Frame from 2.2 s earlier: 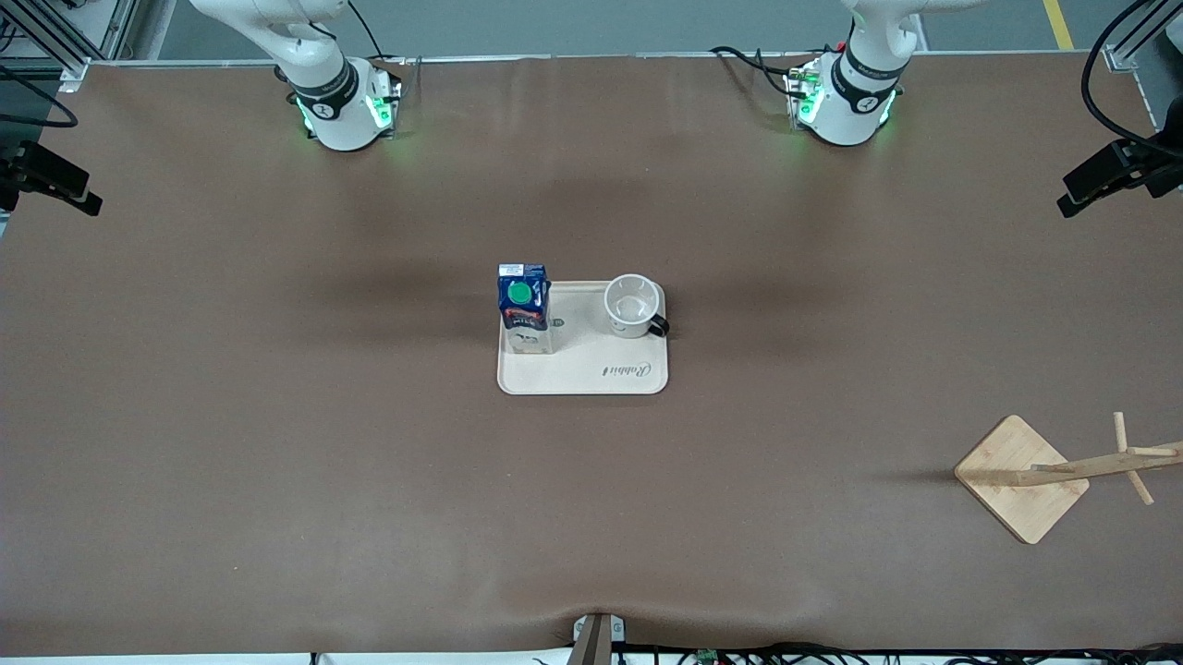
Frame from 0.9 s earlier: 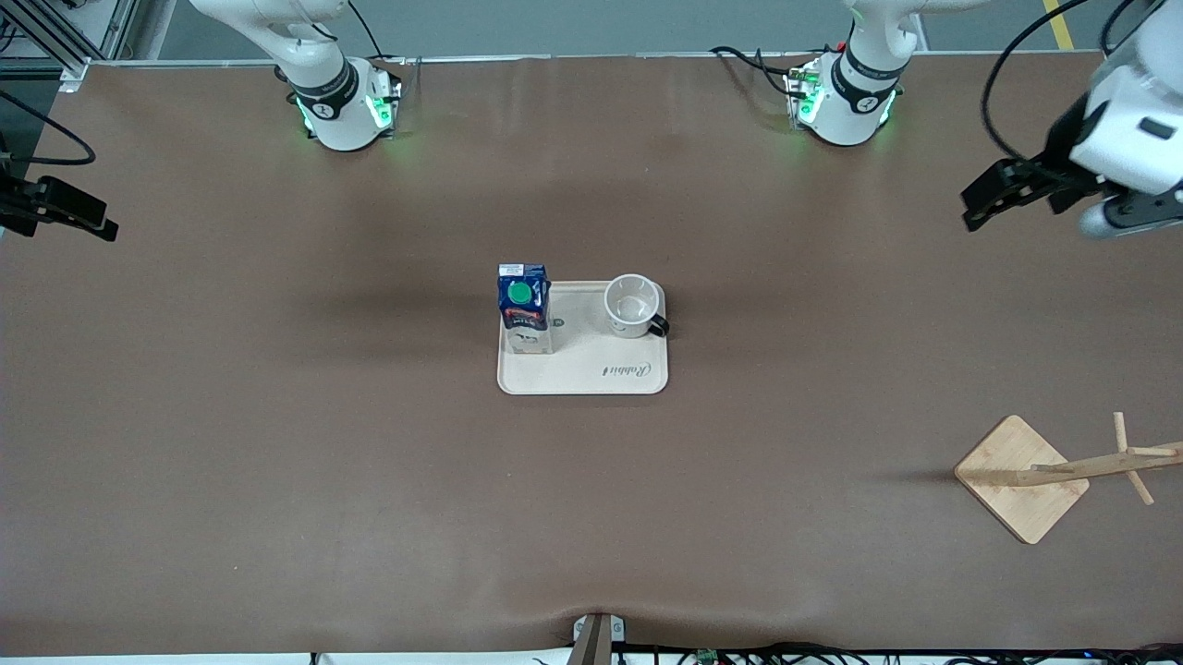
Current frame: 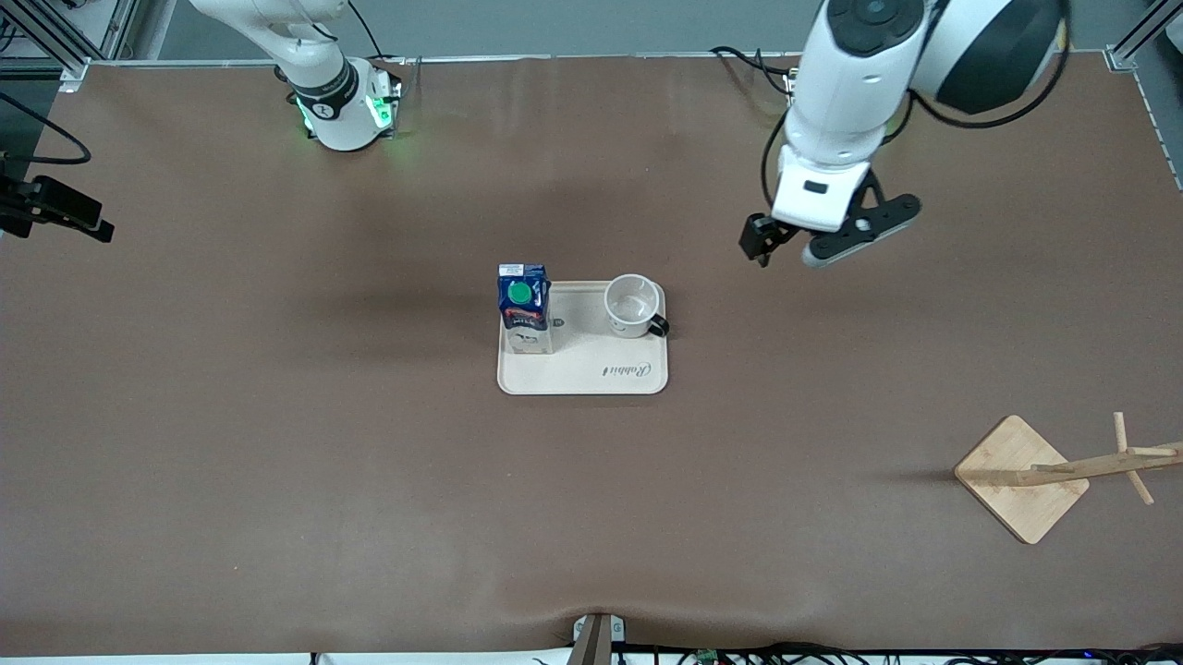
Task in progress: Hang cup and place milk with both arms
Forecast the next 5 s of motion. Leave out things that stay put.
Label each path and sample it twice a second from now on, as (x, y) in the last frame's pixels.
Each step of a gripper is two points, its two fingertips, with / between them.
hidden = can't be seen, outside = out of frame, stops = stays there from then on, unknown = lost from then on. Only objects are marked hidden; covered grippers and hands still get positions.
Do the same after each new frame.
white smiley mug: (634, 305) (634, 305) (634, 305) (633, 305) (631, 305) (647, 329) (734, 360) (855, 371) (974, 373) (1038, 366) (1072, 380)
robot's left gripper: (765, 259)/(824, 232) (701, 275)/(753, 248) (639, 284)/(683, 258) (628, 285)/(668, 260) (635, 284)/(653, 272) (664, 312)/(667, 310) (744, 340)/(748, 337) (885, 363)/(889, 361) (1010, 361)/(1015, 360) (1075, 356)/(1080, 355) (1115, 370)/(1119, 370)
robot's right gripper: (31, 230)/(108, 235) (32, 231)/(109, 235) (33, 231)/(109, 235) (33, 231)/(109, 235) (64, 256)/(136, 260) (104, 270)/(173, 271) (207, 269)/(267, 275) (399, 307)/(456, 311) (480, 309)/(535, 309) (499, 295)/(552, 293) (489, 294)/(531, 294)

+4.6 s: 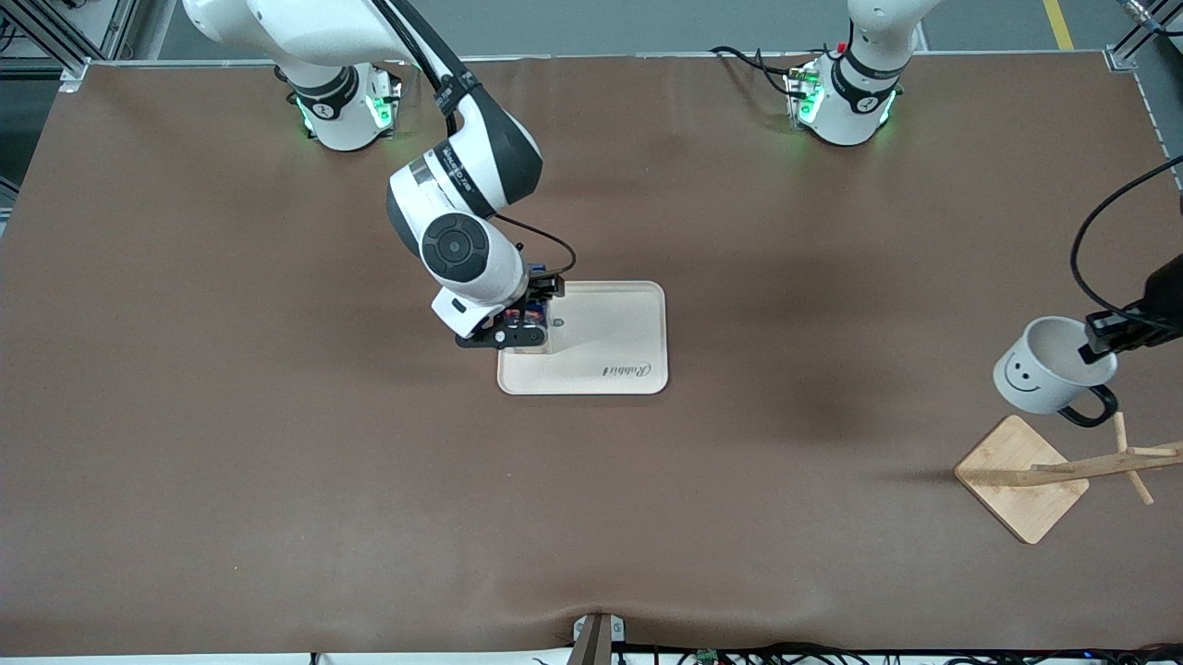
white smiley mug: (1054, 368) (1077, 384) (1079, 396) (1080, 405) (1086, 407) (1093, 415) (1101, 443) (1106, 461) (1105, 459) (1107, 467) (1102, 458)
blue and white milk carton: (525, 308) (510, 305) (365, 325) (245, 341) (234, 339) (236, 335) stops
robot's left gripper: (1087, 357)/(1092, 357) (1112, 376)/(1116, 376) (1107, 394)/(1112, 394) (1113, 399)/(1118, 400) (1127, 399)/(1131, 399) (1119, 402)/(1125, 402) (1117, 412)/(1163, 412) (1082, 394)/(1148, 392) (1074, 334)/(1145, 326) (1086, 275)/(1166, 265) (1067, 225)/(1153, 215)
robot's right gripper: (497, 296)/(547, 294) (481, 292)/(525, 293) (318, 306)/(358, 314) (202, 334)/(240, 338) (188, 330)/(222, 330) (185, 329)/(227, 329) (165, 339)/(215, 339) (143, 351)/(197, 348) (62, 358)/(134, 350) (24, 227)/(107, 213) (44, 215)/(125, 201)

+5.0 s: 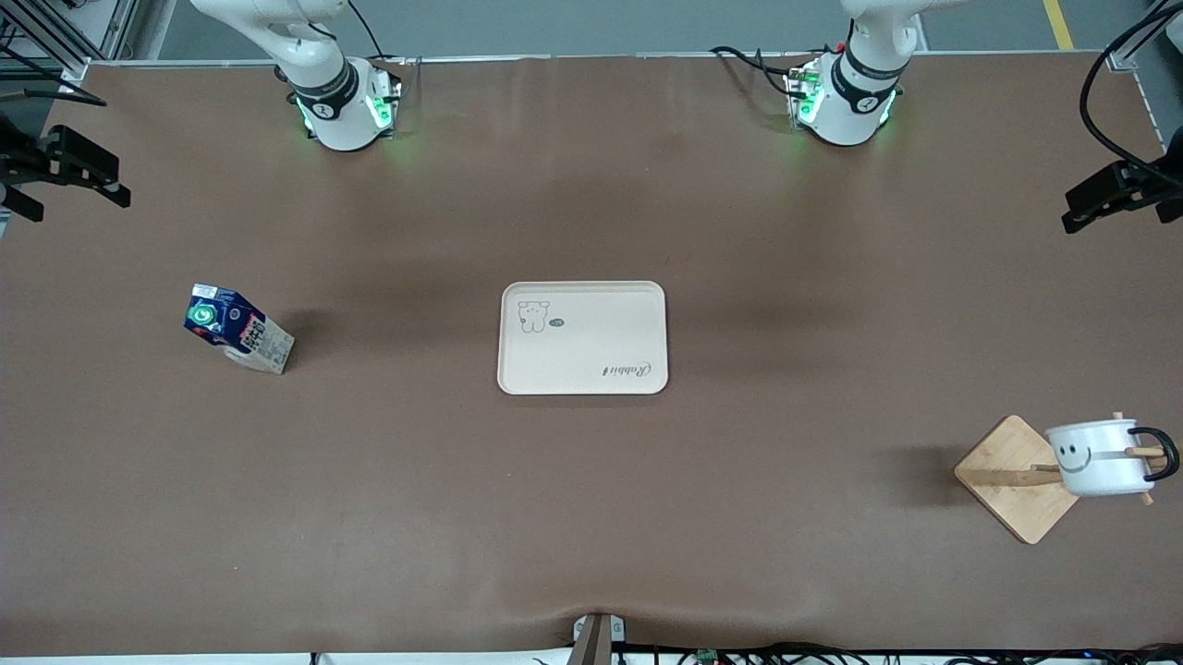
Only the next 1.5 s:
robot's left gripper: (1068, 226)/(1154, 217) (1056, 204)/(1136, 195) (1033, 204)/(1113, 197) (1030, 203)/(1111, 197)

